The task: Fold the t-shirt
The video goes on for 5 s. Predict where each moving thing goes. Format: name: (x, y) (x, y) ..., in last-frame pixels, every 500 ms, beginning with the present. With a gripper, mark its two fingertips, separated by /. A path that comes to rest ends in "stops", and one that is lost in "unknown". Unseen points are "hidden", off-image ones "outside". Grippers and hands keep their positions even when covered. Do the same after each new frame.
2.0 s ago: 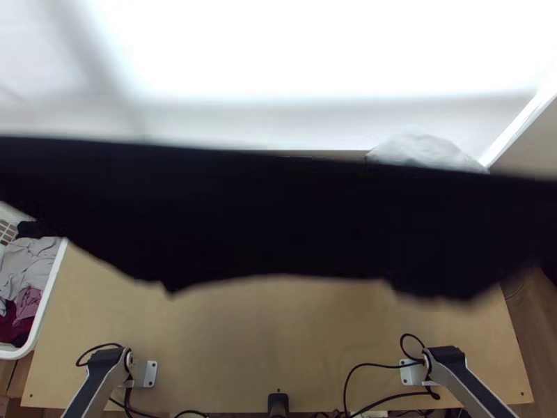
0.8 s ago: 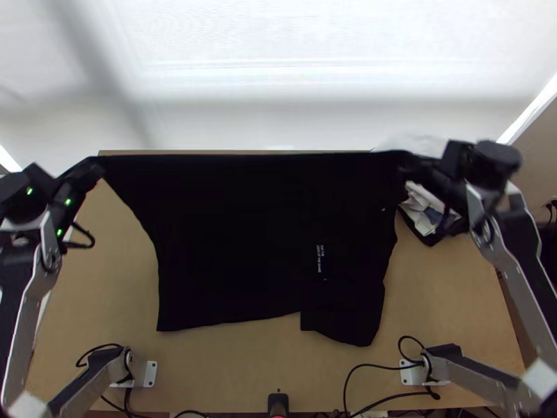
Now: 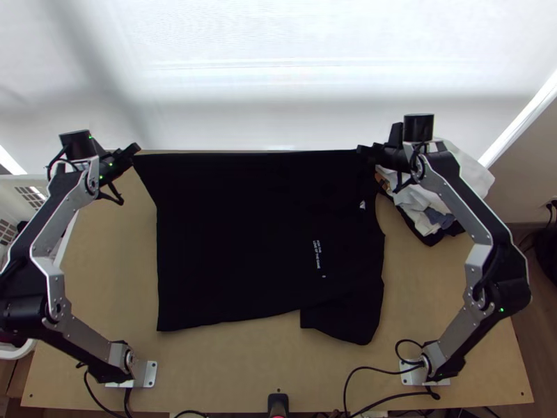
black t-shirt: (269, 239) (272, 243) (272, 248) (272, 253) stops
robot's left gripper: (128, 157)/(132, 154) (141, 165)/(145, 162) (142, 186)/(166, 168) (137, 193)/(161, 173) (139, 221)/(164, 202) (153, 221)/(153, 221) (147, 216)/(147, 216) (147, 230)/(147, 230) (145, 236)/(145, 236) (147, 258)/(147, 258) (139, 308)/(139, 308)
robot's right gripper: (353, 145)/(381, 152) (349, 154)/(349, 154) (355, 164)/(355, 164) (356, 175)/(376, 183) (355, 189)/(384, 199) (371, 205)/(371, 205) (386, 200)/(386, 200) (387, 274)/(387, 274) (387, 297)/(387, 297) (382, 294)/(382, 294) (380, 294)/(380, 294)

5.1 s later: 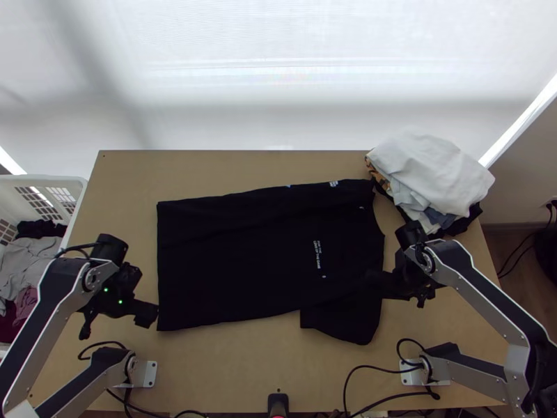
black t-shirt: (274, 256) (274, 256) (274, 256) (274, 256) (275, 256) (276, 253) (277, 247) (275, 244) stops
robot's left gripper: (140, 316)/(140, 316) (140, 326)/(140, 326) (149, 327)/(149, 327) (161, 328)/(161, 328) (167, 316)/(167, 316) (160, 310)/(160, 310) (142, 269)/(174, 279) (135, 252)/(168, 258) (135, 252)/(168, 258) (135, 252)/(168, 258) (146, 253)/(152, 253)
robot's right gripper: (380, 294)/(380, 294) (379, 293)/(379, 293) (380, 293)/(380, 293) (381, 292)/(381, 292) (382, 290)/(382, 290) (389, 286)/(389, 286) (392, 259)/(392, 259) (393, 245)/(393, 245) (386, 274)/(386, 274) (376, 278)/(376, 278) (379, 262)/(379, 262)

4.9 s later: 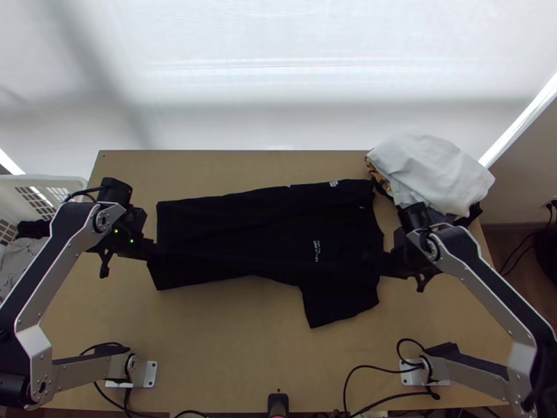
black t-shirt: (275, 243) (271, 233) (268, 225) (266, 219) (266, 216) (266, 216) (266, 216) (266, 216) (266, 216) (260, 217) (246, 218)
robot's left gripper: (134, 252)/(167, 257) (130, 231)/(164, 233) (131, 214)/(165, 215) (135, 199)/(167, 198) (148, 196)/(178, 193) (166, 193)/(166, 193) (157, 193)/(157, 193) (157, 221)/(157, 221) (158, 226)/(158, 226) (165, 231)/(165, 231) (177, 229)/(177, 229)
robot's right gripper: (376, 270)/(376, 270) (379, 235)/(379, 235) (366, 200)/(366, 200) (355, 175)/(355, 175) (352, 172)/(352, 172) (352, 177)/(352, 177) (355, 157)/(355, 157) (351, 140)/(351, 140) (354, 136)/(354, 136) stops

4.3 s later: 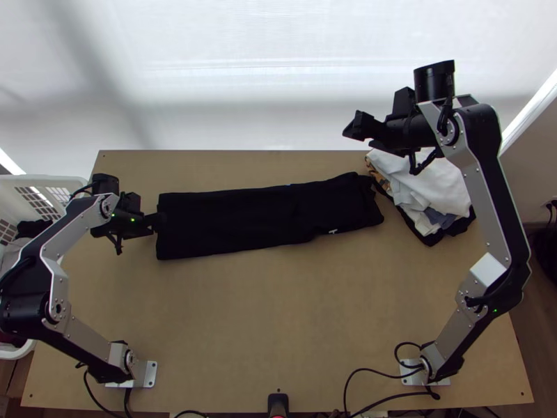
black t-shirt: (266, 216) (252, 218) (237, 219) (228, 220) (241, 217) (255, 214) (265, 213) (270, 213) (275, 213) stops
robot's left gripper: (163, 230)/(163, 230) (168, 229)/(168, 229) (168, 227)/(168, 227) (122, 224)/(122, 224) (167, 184)/(167, 184) (219, 181)/(219, 181) (263, 181)/(263, 181) (294, 185)/(294, 185) (325, 183)/(325, 183) (284, 143)/(284, 143) (252, 125)/(252, 125)
robot's right gripper: (356, 136)/(356, 136) (356, 136)/(356, 136) (356, 135)/(356, 135) (361, 134)/(361, 134) (386, 128)/(386, 128) (395, 143)/(395, 143) (403, 157)/(403, 157) (406, 168)/(406, 168) (405, 179)/(405, 179) (359, 198)/(359, 198) (341, 205)/(341, 205)

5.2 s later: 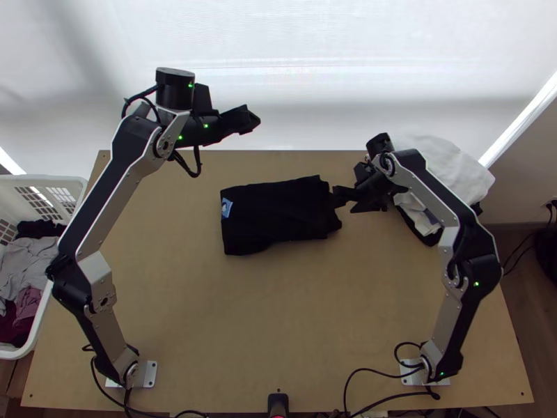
black t-shirt: (278, 213) (278, 213) (278, 213) (277, 214) (277, 209) (301, 182) (329, 154) (371, 130) (417, 108) (434, 120) (442, 144)
robot's left gripper: (249, 123)/(249, 123) (234, 118)/(234, 118) (224, 113)/(224, 113) (217, 111)/(217, 111) (211, 110)/(211, 110) (211, 110)/(211, 110) (211, 115)/(211, 115) (210, 118)/(210, 118) (208, 116)/(208, 116) stops
robot's right gripper: (340, 208)/(340, 208) (333, 204)/(333, 204) (324, 209)/(324, 209) (312, 208)/(312, 208) (305, 206)/(305, 206) (320, 168)/(320, 168) (338, 136)/(338, 136) (398, 83)/(398, 83) (437, 84)/(437, 84) (457, 104)/(457, 104) (471, 134)/(471, 134)

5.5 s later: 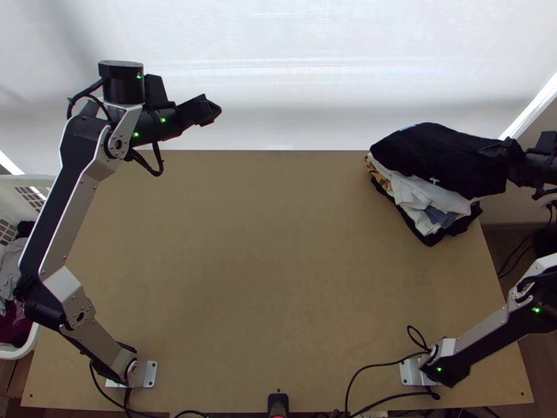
black t-shirt: (444, 159) (438, 171) (438, 171) (438, 171) (437, 174) stops
robot's left gripper: (210, 113)/(210, 113) (208, 108)/(208, 108) (202, 104)/(202, 104) (174, 95)/(174, 95) (148, 88)/(148, 88) (133, 81)/(133, 81) (99, 69)/(99, 69) (25, 46)/(25, 46) outside (39, 178)/(39, 178) (75, 219)/(75, 219)
robot's right gripper: (485, 155)/(485, 155) (539, 141)/(539, 141) (481, 121)/(481, 121) (471, 153)/(471, 153) (471, 158)/(471, 158) (498, 117)/(498, 117) (435, 143)/(435, 143) (481, 101)/(481, 101) outside (495, 182)/(495, 182) (449, 211)/(449, 211)

